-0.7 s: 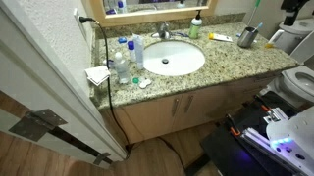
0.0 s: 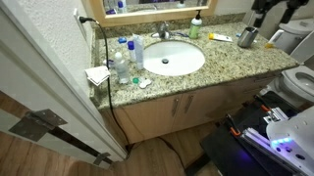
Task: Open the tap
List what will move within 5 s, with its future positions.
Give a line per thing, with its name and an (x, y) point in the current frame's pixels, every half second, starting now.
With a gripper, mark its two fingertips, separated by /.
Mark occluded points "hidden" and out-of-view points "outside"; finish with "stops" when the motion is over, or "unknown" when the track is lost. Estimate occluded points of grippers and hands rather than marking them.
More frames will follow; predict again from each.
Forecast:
black robot gripper: (256, 27)/(283, 25) (234, 25)/(258, 23) (212, 22)/(233, 21) (194, 19)/(213, 19) (184, 17)/(202, 17) (174, 14)/(191, 15) (174, 15)/(190, 15) (165, 19)/(182, 19) (160, 18)/(176, 18) (161, 21)/(174, 21) (161, 24)/(172, 24)

